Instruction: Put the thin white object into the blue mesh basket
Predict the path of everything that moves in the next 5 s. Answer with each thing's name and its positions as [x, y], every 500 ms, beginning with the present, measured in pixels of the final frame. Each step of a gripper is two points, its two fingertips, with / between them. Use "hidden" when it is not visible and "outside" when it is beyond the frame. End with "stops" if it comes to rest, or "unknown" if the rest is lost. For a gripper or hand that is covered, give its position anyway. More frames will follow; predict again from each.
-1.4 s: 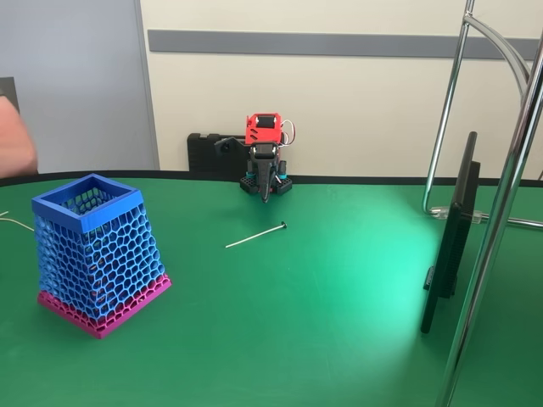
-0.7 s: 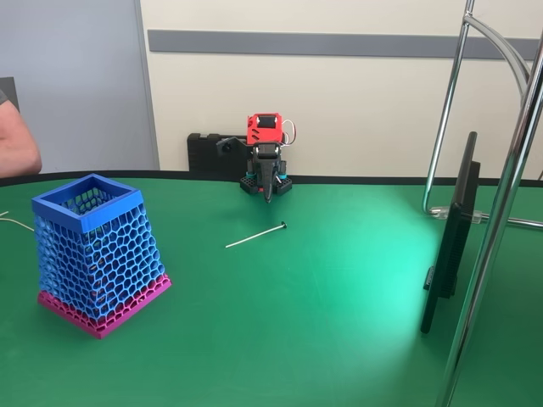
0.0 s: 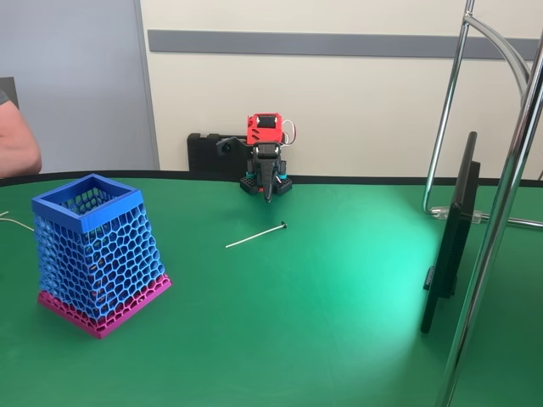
black robot gripper: [268, 202]/[268, 198] [268, 202]/[268, 199] [268, 202]/[268, 199] [268, 203]/[268, 199] [266, 203]/[266, 199] [264, 203]/[264, 199] [263, 205]/[263, 202] [267, 216]/[266, 213] [275, 224]/[271, 220] [281, 227]/[275, 222] [282, 229]/[276, 224]

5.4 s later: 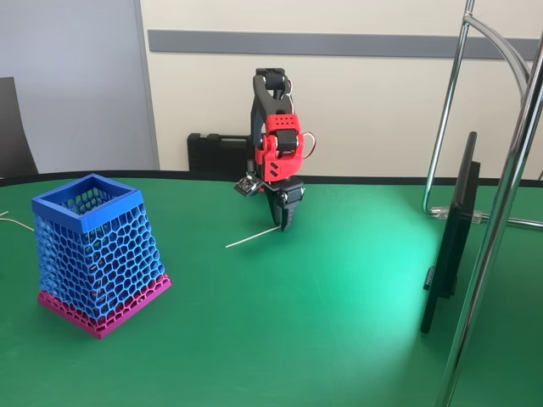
white candle wick with metal tab: [256, 235] [256, 234] [255, 233] [239, 215] [205, 186] [160, 173] [110, 168] [98, 170] [119, 182] hidden hidden
black robot gripper: [283, 231]/[277, 225] [281, 228]/[278, 225] [280, 227]/[277, 223] [270, 214]/[268, 211] [243, 193]/[244, 189] [191, 174]/[193, 174] [126, 158]/[130, 162] [111, 158]/[115, 163] [136, 165]/[140, 170] [111, 142]/[117, 149] [86, 118]/[95, 129]

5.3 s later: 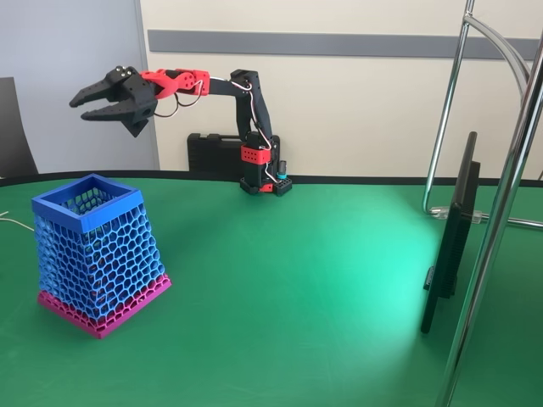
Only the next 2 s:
black robot gripper: [70, 104]/[81, 117] [145, 79]/[152, 93] [236, 114]/[235, 122] [252, 180]/[252, 176] [254, 200]/[254, 197]

